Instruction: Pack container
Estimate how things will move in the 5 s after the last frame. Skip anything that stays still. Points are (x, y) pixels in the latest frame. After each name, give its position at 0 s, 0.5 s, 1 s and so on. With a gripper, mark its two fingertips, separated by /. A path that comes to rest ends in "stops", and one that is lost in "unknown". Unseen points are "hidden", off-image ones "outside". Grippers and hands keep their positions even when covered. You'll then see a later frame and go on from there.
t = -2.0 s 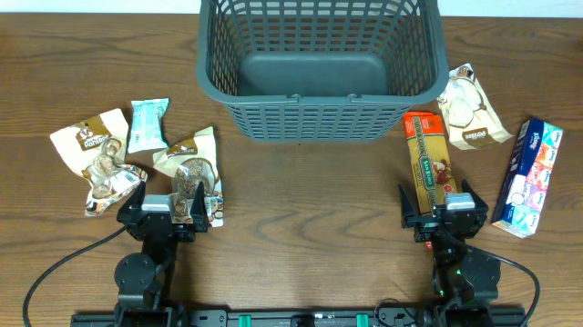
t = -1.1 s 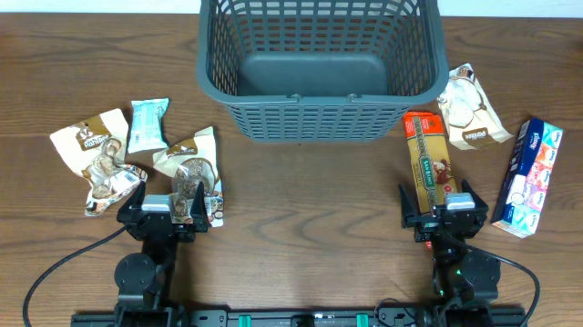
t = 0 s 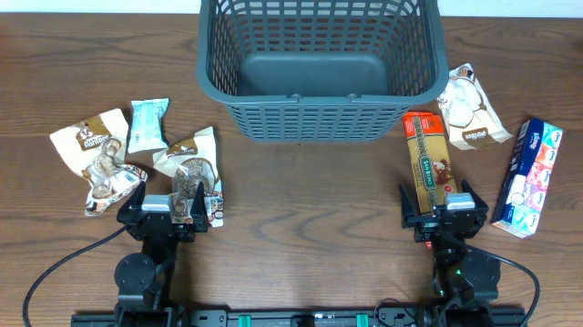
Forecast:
robot's left gripper: (148, 183)/(199, 187) (148, 183)/(199, 187) (148, 183)/(199, 187) (148, 183)/(199, 187) (149, 183)/(200, 187) (146, 174)/(200, 182) (130, 120)/(191, 131) (127, 122)/(189, 135) (126, 131)/(188, 143) (120, 135)/(183, 145) (120, 135)/(182, 145)
robot's right gripper: (411, 185)/(462, 182) (411, 185)/(462, 182) (411, 185)/(462, 182) (410, 186)/(461, 182) (406, 185)/(453, 184) (394, 175)/(440, 166) (412, 163)/(467, 150) (452, 198)/(519, 194) (475, 217)/(544, 233) (498, 188)/(566, 214) (543, 156)/outside

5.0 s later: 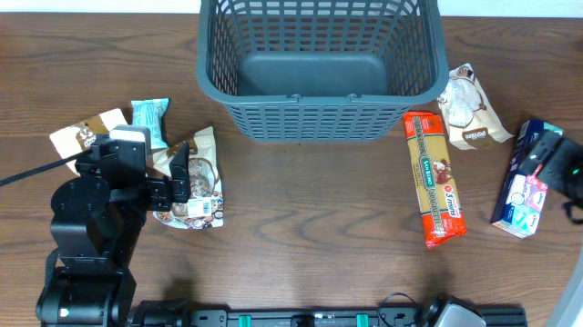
blue tissue multipack: (528, 177) (528, 177) (528, 177) (528, 177) (528, 177) (528, 177) (528, 176) (532, 151) (525, 59) hidden hidden
robot's left gripper: (120, 135)/(182, 145) (120, 135)/(182, 144) (123, 133)/(184, 143) (130, 130)/(189, 140) (134, 127)/(191, 137) (133, 126)/(191, 135) (133, 125)/(191, 135) (131, 120)/(190, 129) stops
robot's right gripper: (543, 156)/outside (559, 147)/outside (529, 140)/(577, 161) (522, 160)/(570, 173) (524, 179)/(572, 193) (517, 183)/(558, 197) (513, 193)/(532, 201) (536, 177)/(539, 178) (543, 47)/(548, 47) outside outside

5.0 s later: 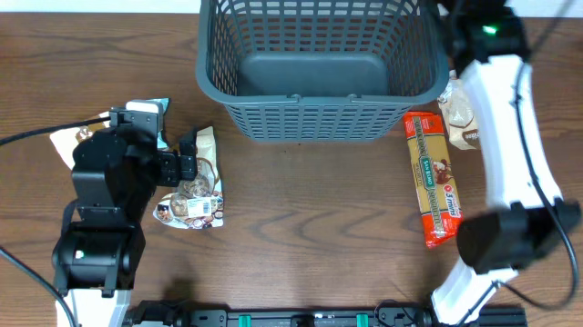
blue tissue multipack: hidden (322, 2) (322, 42) (339, 44) (337, 43) (337, 44) (335, 61) (332, 79) (327, 98) stops
robot's right gripper: outside outside (316, 48)/(318, 46) (342, 60)/(345, 58) (340, 59)/(343, 56) (354, 61)/(358, 55) (358, 66)/(367, 48) (348, 52)/(374, 9) outside (492, 66)/(556, 79) (477, 136)/(538, 145)

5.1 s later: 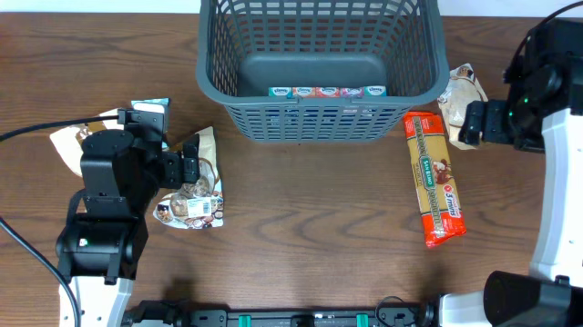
orange spaghetti packet: (434, 178) (434, 178) (434, 178) (434, 178) (434, 178) (436, 178) (446, 173) (515, 152) (551, 130) (555, 62) (521, 3)
robot's right gripper: (474, 138)/(533, 146) (452, 157)/(502, 162) (425, 162)/(466, 156) (422, 168)/(460, 161) (418, 167)/(455, 164) (428, 161)/(444, 161) (438, 159)/(438, 159) (522, 134)/(522, 134) outside outside outside

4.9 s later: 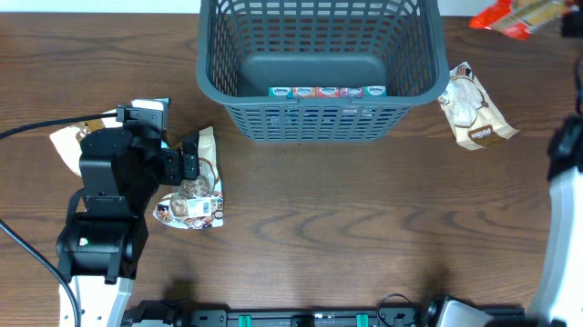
orange spaghetti packet: (537, 4) (423, 2) (389, 21) (354, 40) (342, 46) (335, 53) (304, 71) (311, 71) stops
robot's right gripper: outside outside outside (338, 17)/(338, 17) (338, 16)/(338, 16) (336, 34)/(336, 34) (327, 42)/(340, 32) outside (455, 54)/(515, 59) (477, 84)/(528, 91) (459, 100)/(502, 90)

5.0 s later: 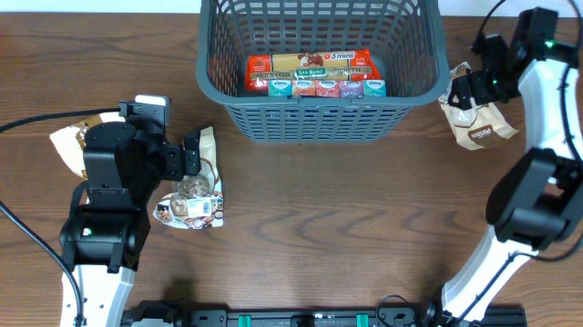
cream and brown pouch: (474, 108) (474, 108) (474, 106) (473, 102) (469, 100) (469, 100) (469, 100) (469, 100) (469, 100) (468, 100) (465, 100)
robot's right gripper: (459, 100)/(502, 90) (446, 111)/(483, 100) (458, 102)/(470, 99) (467, 97)/(467, 97) outside outside (493, 34)/(522, 34) (485, 55)/(515, 56) (467, 93)/(498, 94) (458, 98)/(499, 100) (452, 91)/(492, 94)

